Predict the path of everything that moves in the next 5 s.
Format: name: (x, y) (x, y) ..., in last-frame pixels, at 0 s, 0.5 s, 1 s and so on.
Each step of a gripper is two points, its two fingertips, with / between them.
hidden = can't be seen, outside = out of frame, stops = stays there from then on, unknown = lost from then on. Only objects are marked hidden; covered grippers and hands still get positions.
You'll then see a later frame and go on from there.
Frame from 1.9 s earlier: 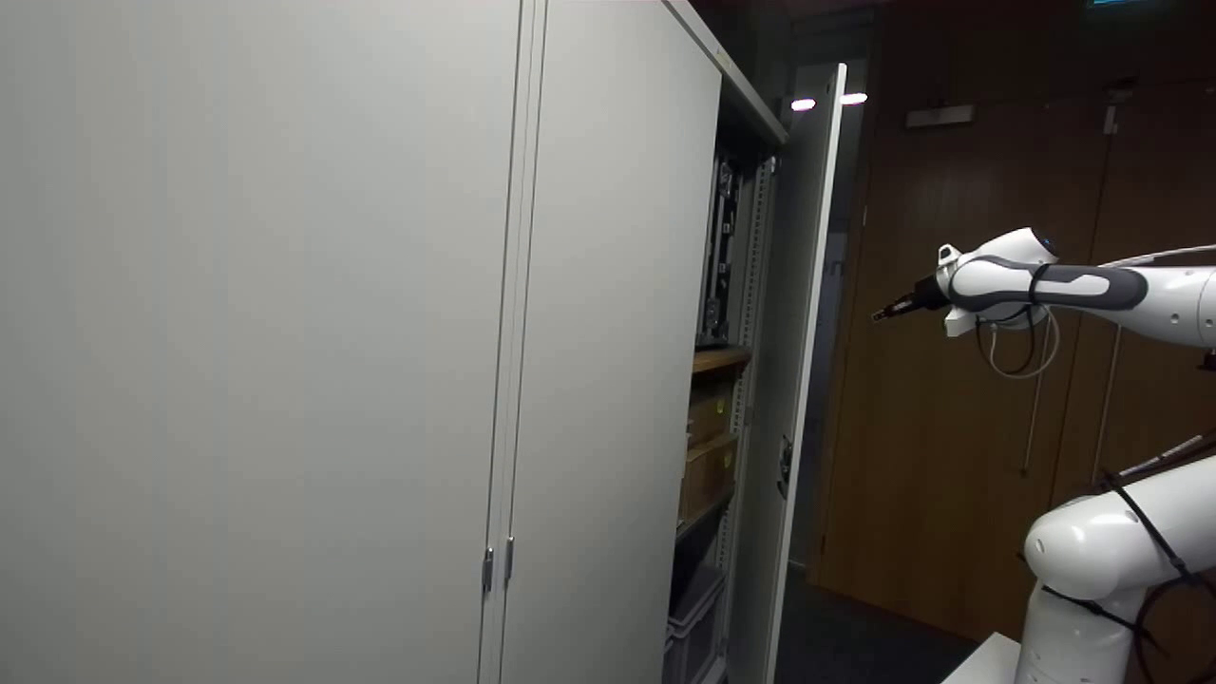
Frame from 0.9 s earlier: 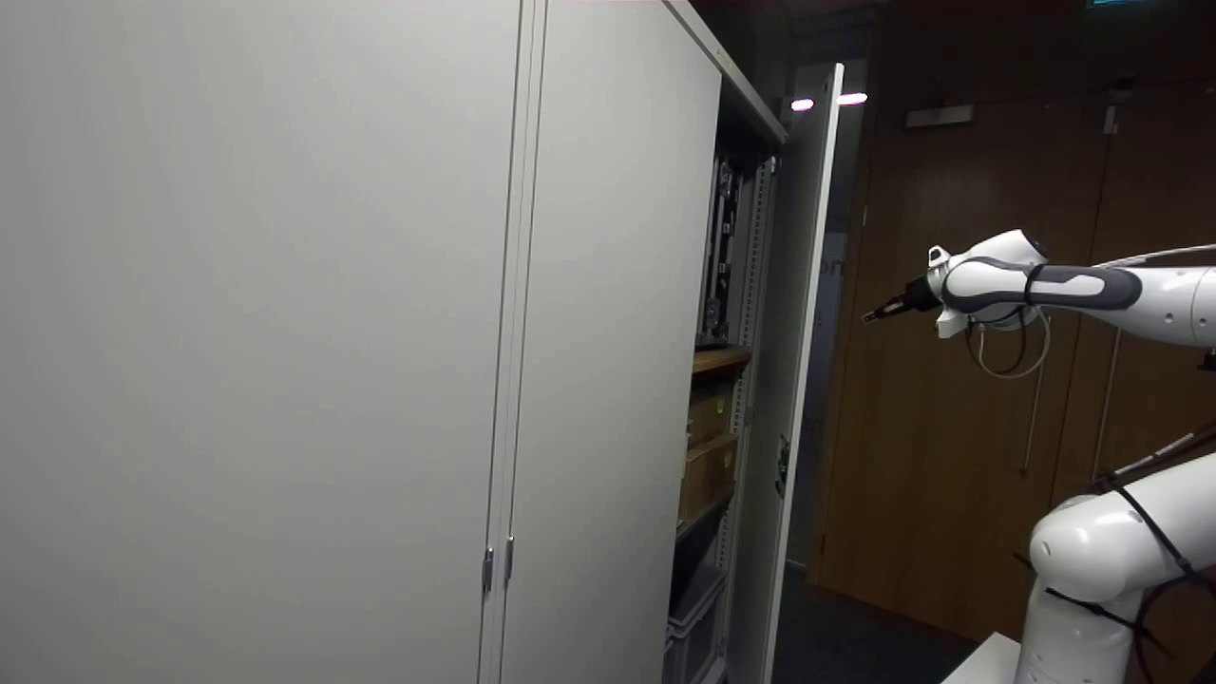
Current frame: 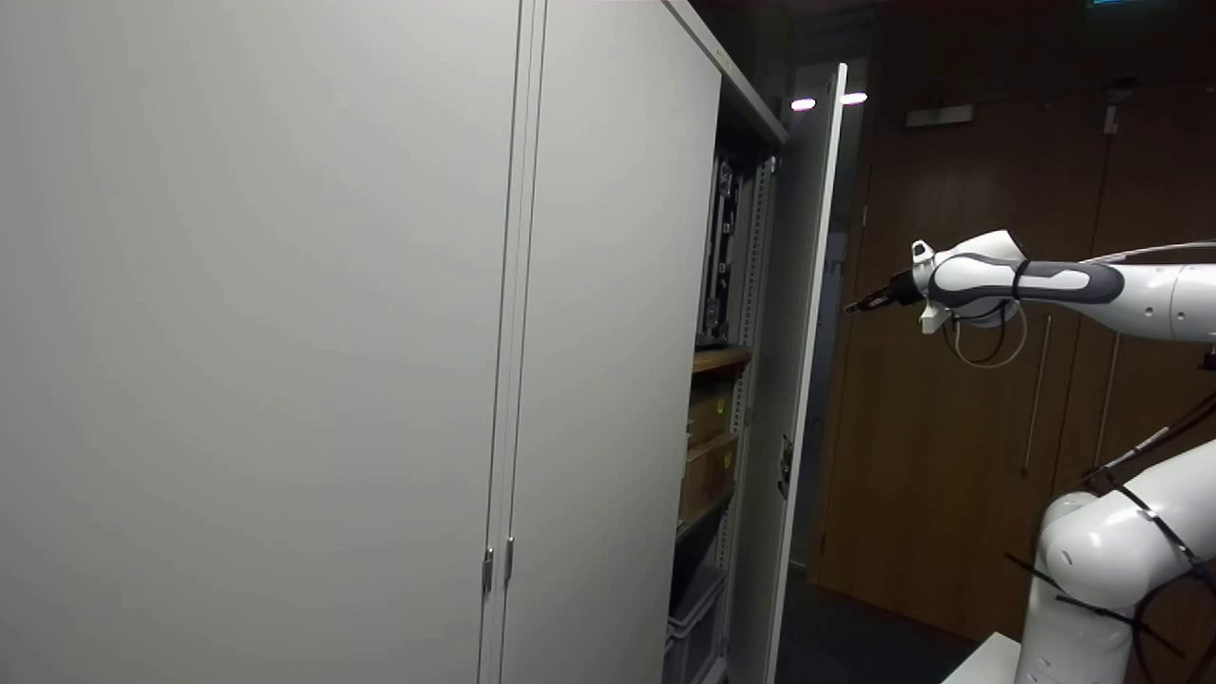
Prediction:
grey cabinet door: (783, 405) (781, 405) (783, 405) (782, 405) (777, 405) (773, 405) (768, 405) (762, 405) (758, 404) stops
gripper: (846, 310)/(846, 310) (840, 303)/(840, 303) (828, 303)/(828, 303) (815, 304)/(815, 304) (806, 303)/(805, 303) (800, 302)/(800, 302) (790, 299)/(790, 299) (778, 298)/(778, 298) (768, 296)/(768, 296) (760, 296)/(760, 296) (754, 297)/(754, 297)

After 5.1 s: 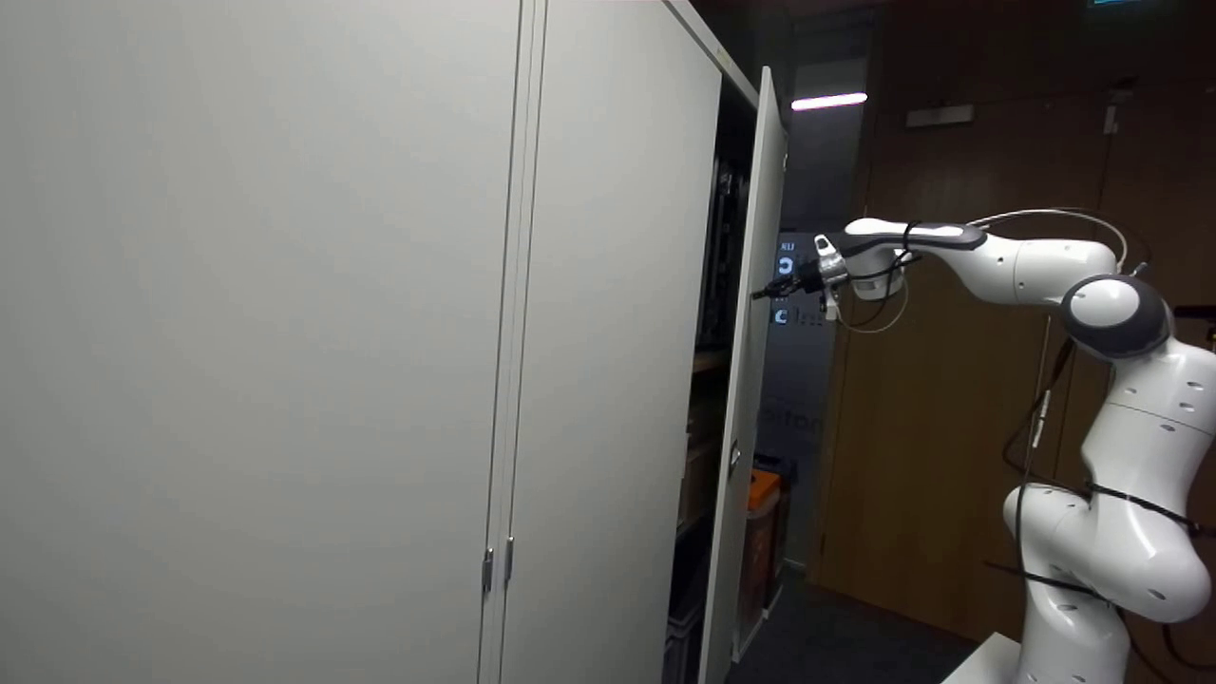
gripper: (752, 297)/(751, 297) (746, 299)/(746, 300) (743, 301)/(743, 301) (738, 300)/(738, 300) (729, 300)/(729, 300) (721, 298)/(721, 298) (723, 297)/(723, 297) (723, 297)/(723, 297) (725, 300)/(725, 301) (741, 304)/(741, 304) (773, 313)/(773, 313)

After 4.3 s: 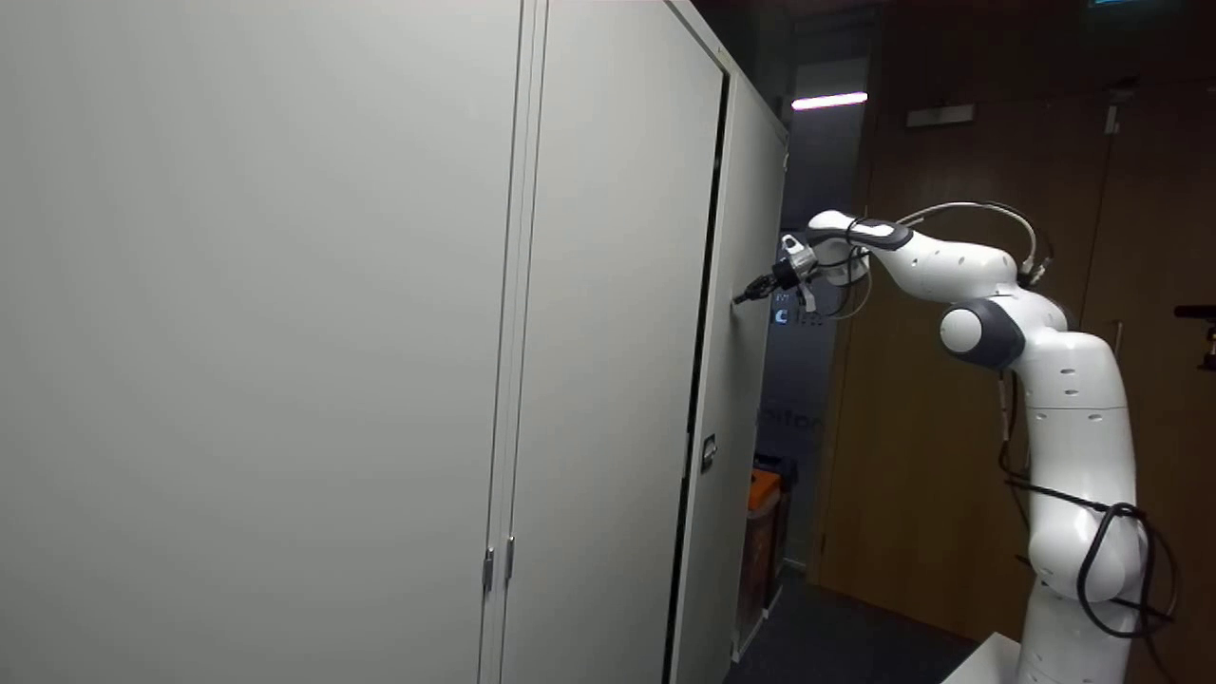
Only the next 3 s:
gripper: (733, 302)/(733, 302) (760, 309)/(760, 309) (803, 326)/(803, 326) (853, 347)/(853, 347) (874, 361)/(874, 361) (864, 356)/(864, 356) (859, 353)/(857, 353)

